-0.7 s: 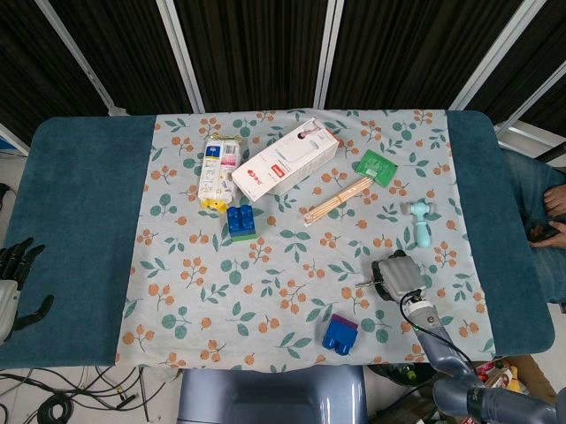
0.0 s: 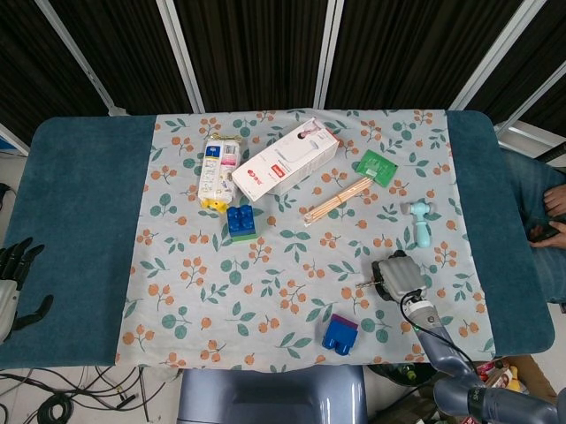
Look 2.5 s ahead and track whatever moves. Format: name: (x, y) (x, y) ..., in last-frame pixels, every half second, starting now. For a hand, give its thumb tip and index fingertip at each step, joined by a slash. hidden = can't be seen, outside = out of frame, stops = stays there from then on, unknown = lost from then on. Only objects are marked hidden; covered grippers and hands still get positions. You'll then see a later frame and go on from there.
metal drill bit: (370, 284) (369, 284) (370, 281) (371, 264) (364, 240) (348, 226)
right robot hand: (378, 284)/(376, 279) (377, 284)/(376, 279) (377, 282)/(376, 276) (377, 267)/(377, 260) (369, 243)/(369, 236) (355, 230)/(356, 223)

